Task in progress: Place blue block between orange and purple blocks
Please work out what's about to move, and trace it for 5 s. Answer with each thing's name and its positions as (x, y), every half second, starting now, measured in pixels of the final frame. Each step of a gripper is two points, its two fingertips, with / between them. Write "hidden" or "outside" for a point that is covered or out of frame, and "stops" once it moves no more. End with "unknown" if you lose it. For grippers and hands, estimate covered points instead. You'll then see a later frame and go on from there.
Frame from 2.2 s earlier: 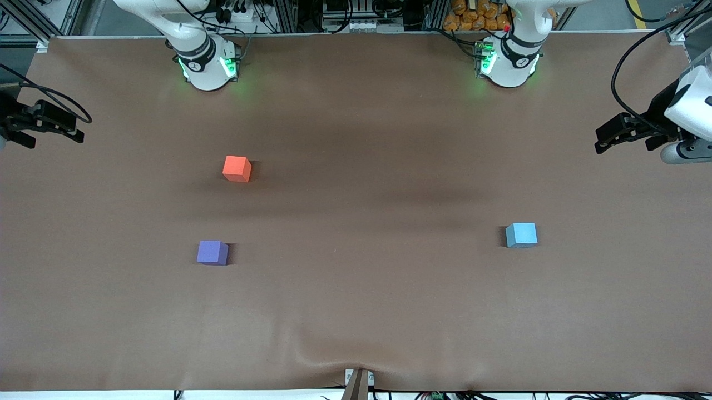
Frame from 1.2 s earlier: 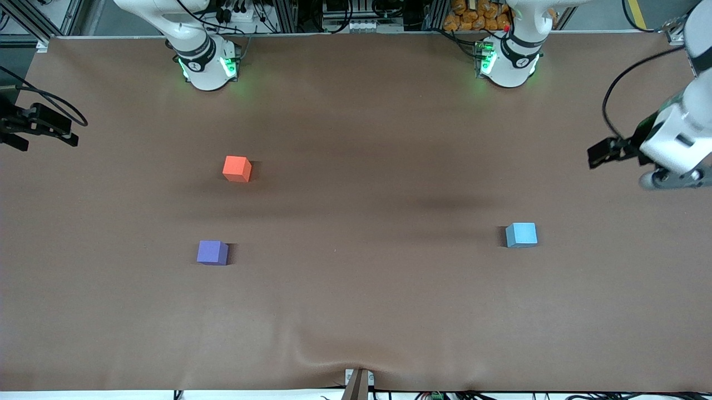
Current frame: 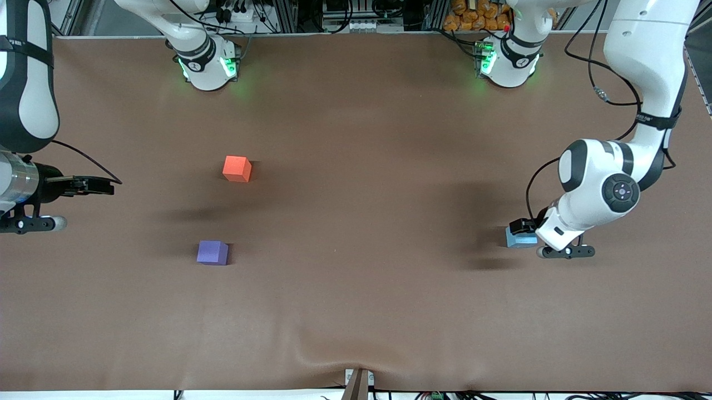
blue block: (522, 234) (522, 234) (475, 235) (400, 224) (333, 205) (323, 201) stops
robot's left gripper: (514, 233)/(544, 232) (508, 232)/(536, 232) (492, 234)/(511, 235) (378, 218)/(397, 219) (317, 196)/(336, 198) (309, 197)/(334, 199) (362, 221)/(399, 215) (502, 236)/(541, 222) (576, 216)/(620, 209) (594, 201)/(641, 200) (602, 189)/(650, 190)
robot's right gripper: (74, 192)/(111, 190) (91, 193)/(129, 187) (79, 191)/(119, 187) (85, 190)/(124, 185) (148, 211)/(183, 206) (202, 233)/(234, 227) (243, 230)/(273, 220) (301, 213)/(329, 204) (309, 205)/(337, 198) stops

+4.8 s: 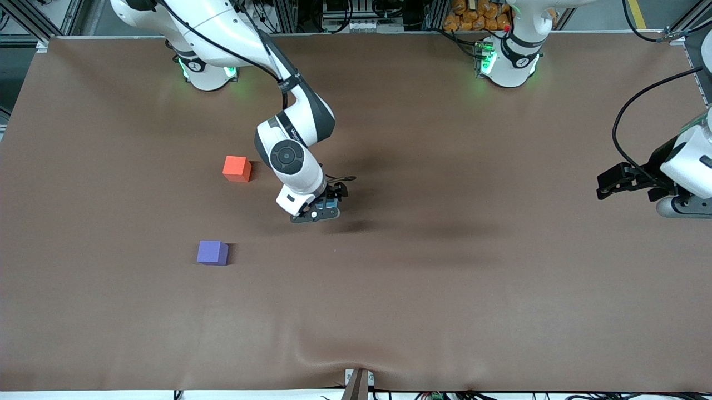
blue block: (323, 201) (323, 201) (322, 201) (297, 212) (260, 221) (215, 220) (224, 213) stops
robot's left gripper: (600, 196)/(648, 197) (595, 175)/(642, 176) (599, 165)/(647, 166) (608, 166)/(655, 166) (608, 166)/(655, 165) (606, 166)/(653, 166) (604, 166)/(651, 166) (604, 166)/(651, 166) (605, 166)/(652, 166) (605, 159)/(653, 159) (608, 143)/(658, 143)
robot's right gripper: (310, 203)/(338, 198) (315, 195)/(344, 195) (314, 197)/(338, 199) (313, 205)/(331, 206) (242, 218)/(261, 219) (204, 219)/(222, 219) (213, 212)/(231, 212) (212, 209)/(231, 209) (200, 217)/(229, 217) (148, 218)/(181, 219) (70, 185)/(106, 185)

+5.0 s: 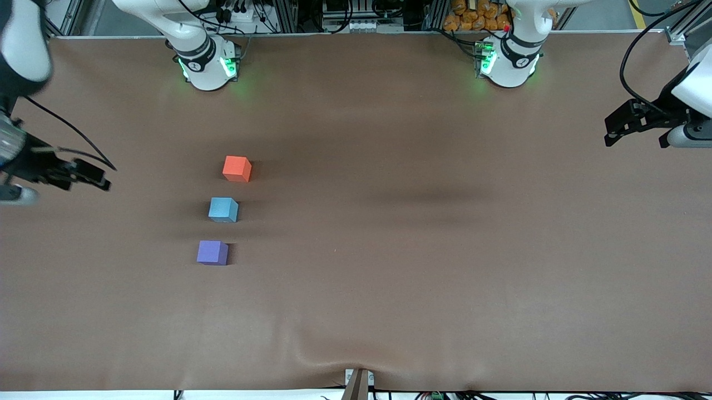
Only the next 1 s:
robot's right gripper: (71, 186)/(107, 186) (32, 138)/(76, 135) (32, 131)/(77, 128)

